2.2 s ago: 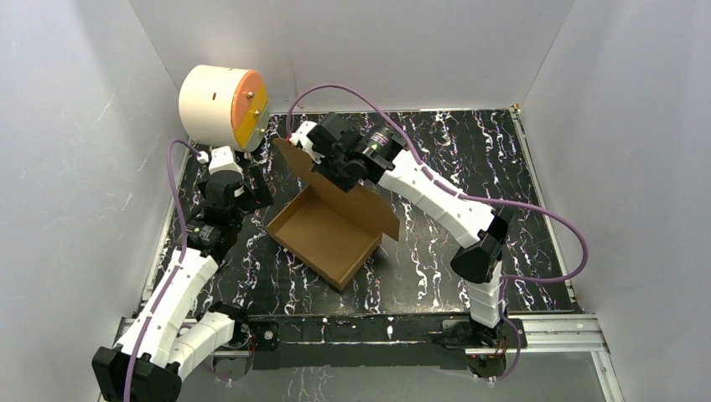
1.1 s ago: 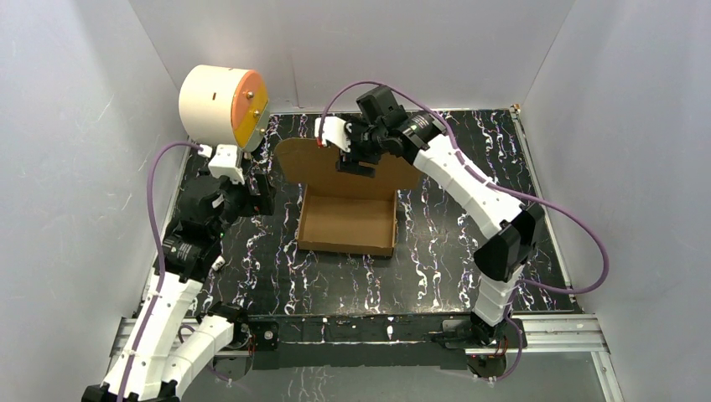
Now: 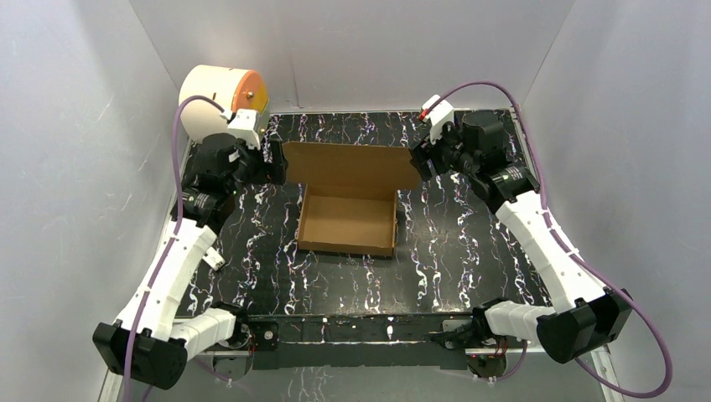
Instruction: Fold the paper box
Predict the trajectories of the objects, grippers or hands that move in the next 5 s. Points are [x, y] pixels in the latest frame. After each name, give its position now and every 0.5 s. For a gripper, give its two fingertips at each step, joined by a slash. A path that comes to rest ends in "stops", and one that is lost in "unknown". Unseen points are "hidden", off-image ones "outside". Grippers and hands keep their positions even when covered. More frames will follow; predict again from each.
robot's left gripper: [254, 157]/[286, 161] [270, 150]/[295, 155] [287, 152]/[294, 154] [299, 156]/[304, 157] [300, 156]/[305, 155] [298, 154]/[302, 153] [274, 158]/[305, 156] [256, 166]/[286, 170] [263, 167]/[287, 175] [272, 170]/[290, 179] [285, 177]/[287, 178]
robot's right gripper: [410, 160]/[432, 140] [403, 163]/[415, 150] [406, 160]/[409, 157] [409, 154]/[409, 154] [407, 145]/[407, 145] [401, 144]/[405, 143] [393, 152]/[416, 138] [405, 171]/[424, 151] [406, 171]/[421, 151] [408, 164]/[414, 155] [410, 165]/[411, 164]

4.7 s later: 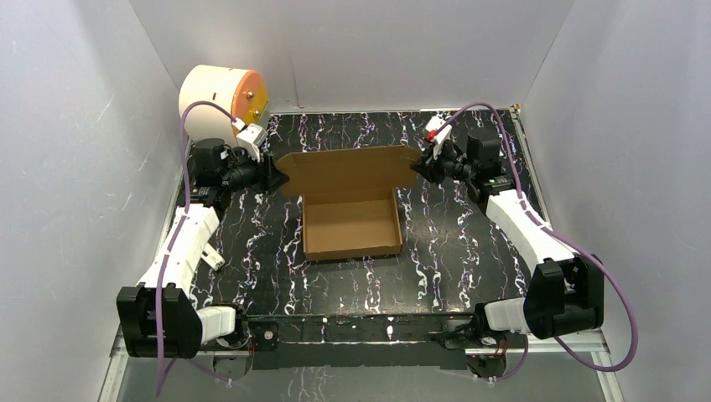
robot's left gripper: [280, 173]/[288, 177] [287, 177]/[289, 178] [295, 176]/[297, 176] [298, 174]/[300, 174] [297, 185]/[299, 184] [299, 209]/[301, 208] [290, 225]/[306, 220] [255, 214]/[283, 205] [261, 179]/[294, 173] [274, 182]/[304, 179] [277, 214]/[303, 210]
robot's right gripper: [410, 165]/[413, 161] [401, 166]/[402, 166] [396, 167]/[397, 167] [390, 165]/[391, 165] [389, 175]/[391, 175] [386, 201]/[391, 201] [379, 217]/[401, 211] [393, 211]/[424, 200] [386, 176]/[420, 162] [390, 175]/[419, 163] [391, 207]/[417, 196]

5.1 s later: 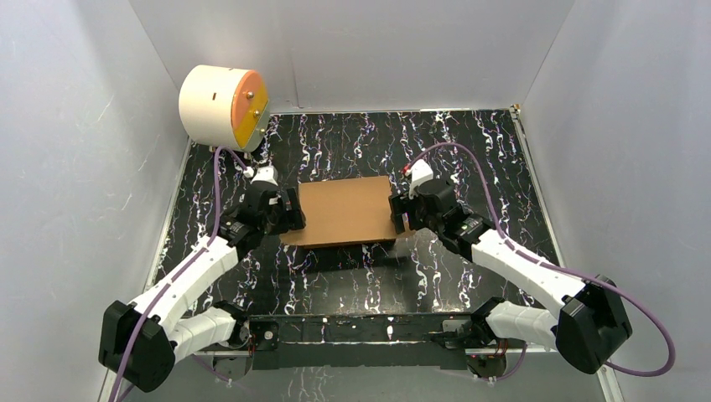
robot's left gripper: [276, 222]/[303, 216] [279, 238]/[304, 230] [280, 240]/[304, 231] [286, 235]/[308, 227] [285, 234]/[308, 225] [247, 200]/[280, 194] [217, 206]/[251, 194] [216, 207]/[249, 194] [219, 207]/[252, 195] [214, 186]/[250, 177] [234, 190]/[269, 188]
robot's right gripper: [392, 215]/[417, 205] [392, 229]/[415, 220] [391, 229]/[413, 221] [392, 226]/[412, 218] [386, 227]/[408, 213] [360, 245]/[373, 218] [349, 272]/[351, 240] [350, 254]/[349, 233] [351, 236]/[351, 236] [342, 220]/[342, 220] [351, 206]/[351, 206]

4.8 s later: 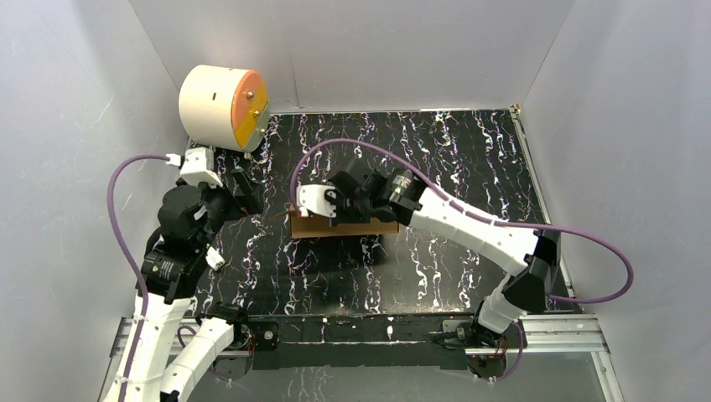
robot's left gripper: [227, 187]/[262, 183] [241, 191]/[275, 190] [237, 187]/[272, 187] [244, 194]/[277, 195] [250, 197]/[283, 200] [255, 198]/[287, 203] [255, 203]/[287, 209] [262, 203]/[291, 209] [276, 206]/[292, 210] [282, 209]/[295, 210] [285, 211]/[295, 210]
robot's right gripper: [348, 209]/[348, 209] [349, 194]/[349, 194] [351, 199]/[351, 199] [350, 203]/[350, 203] [346, 203]/[346, 201] [348, 202]/[350, 183] [390, 209]/[403, 190] [402, 211]/[412, 200] [397, 212]/[403, 207] [392, 214]/[398, 209] [389, 212]/[396, 208]

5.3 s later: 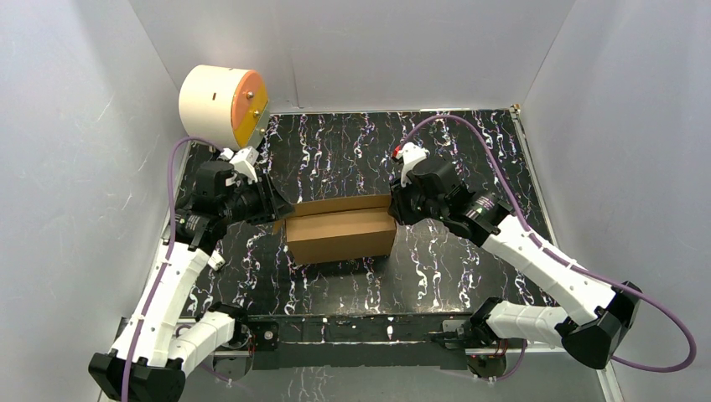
brown cardboard box: [340, 229] [339, 228] [336, 228] [331, 229] [327, 229] [326, 228] [323, 223] [314, 207] stops
robot's left gripper: [284, 210]/[294, 208] [284, 208]/[290, 206] [276, 211]/[282, 209] [268, 216]/[274, 215] [261, 220]/[267, 220] [256, 221]/[264, 221] [256, 222]/[261, 222] stops
robot's right gripper: [388, 211]/[394, 208] [391, 206]/[393, 205] [390, 206]/[394, 204] [391, 206]/[395, 203] [392, 204]/[393, 203] [380, 202]/[387, 198] [380, 191]/[390, 182] [374, 191]/[386, 177] [374, 164]/[385, 139] [363, 157]/[367, 133] [358, 158]/[359, 143]

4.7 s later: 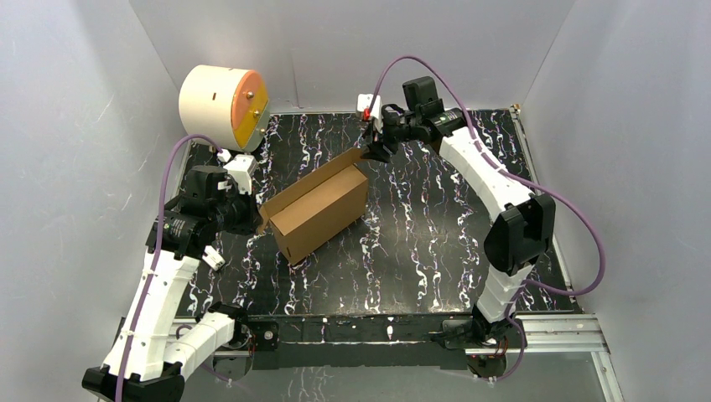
robot's left gripper: [261, 219]/[262, 219] [261, 219]/[262, 219] [263, 208]/[264, 208] [266, 196]/[267, 196] [265, 193]/[266, 193] [265, 196]/[266, 196] stops
robot's right gripper: [360, 156]/[362, 136] [358, 154]/[358, 151] [364, 157]/[364, 157] [367, 165]/[367, 165] [366, 170]/[366, 170] [369, 178]/[369, 178] stops

